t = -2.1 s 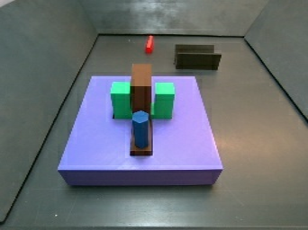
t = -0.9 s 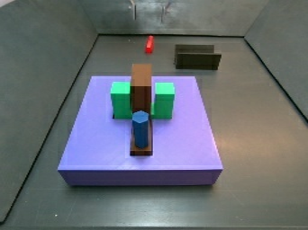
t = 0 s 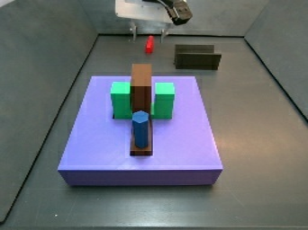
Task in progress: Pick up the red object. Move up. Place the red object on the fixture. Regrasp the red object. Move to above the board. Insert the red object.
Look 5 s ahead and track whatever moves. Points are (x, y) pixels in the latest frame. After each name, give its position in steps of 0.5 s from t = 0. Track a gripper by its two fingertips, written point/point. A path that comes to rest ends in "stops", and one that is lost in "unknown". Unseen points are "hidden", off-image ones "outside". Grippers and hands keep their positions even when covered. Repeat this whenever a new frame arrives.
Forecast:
red peg: (150, 44) (150, 44) (150, 44) (150, 44) (148, 44) (148, 44) (150, 41) (152, 33) (156, 26) (165, 25) (174, 25)
gripper: (161, 43)/(136, 40) (159, 47)/(135, 44) (158, 50)/(134, 47) (158, 51)/(134, 48) (152, 49)/(141, 48) (152, 49)/(141, 48) (155, 48)/(144, 47) (156, 34)/(144, 33) (160, 30)/(148, 29) (170, 21)/(158, 21) (180, 10)/(167, 11)

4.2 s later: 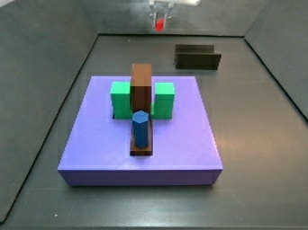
red peg: (160, 24) (168, 25) (177, 25) (186, 25) (192, 33) (199, 43) (204, 46) (204, 48) stops
gripper: (165, 28)/(153, 26) (173, 17)/(161, 17) (183, 8)/(170, 10) (191, 20)/(177, 22) (199, 29)/(184, 31) (207, 39)/(193, 41) (213, 42)/(199, 44) (213, 45)/(199, 47) (217, 45)/(192, 48) (219, 36)/(187, 39) (232, 30)/(195, 32)

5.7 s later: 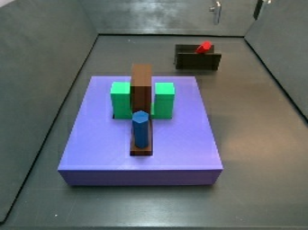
gripper: (256, 17)/(217, 21) (262, 10)/(224, 16) (258, 5)/(220, 9) (239, 17)/(205, 22) (230, 27)/(198, 34) (225, 39)/(196, 43) (217, 47)/(189, 50) (214, 48)/(186, 52) (214, 49)/(186, 51) (215, 52)/(186, 51) (207, 51)/(194, 51)

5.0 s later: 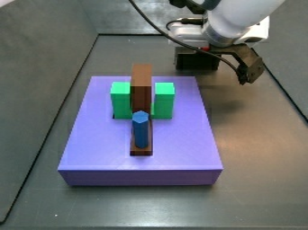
red peg: (204, 47) (204, 47) (204, 46) (202, 47) (206, 0) hidden hidden hidden hidden hidden (158, 1)
gripper: (207, 51)/(194, 51) (206, 50)/(193, 49) (207, 51)/(194, 50) (205, 52)/(192, 50) outside outside outside outside outside outside outside

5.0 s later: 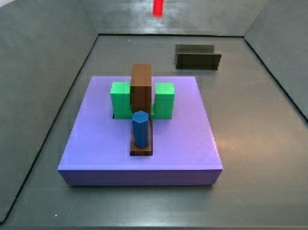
red peg: (158, 1) (155, 23) (149, 38) (144, 50) (145, 50) (145, 51) (144, 53) (143, 58) (143, 69) (144, 76) (145, 79)
gripper: outside (166, 26)/(144, 25) (162, 44)/(142, 43) (153, 53)/(133, 53) (152, 53)/(132, 54) (157, 52)/(137, 53) (154, 54)/(134, 56) (152, 60)/(133, 62) (151, 69)/(133, 70) (151, 74)/(133, 76) (154, 79)/(136, 81)

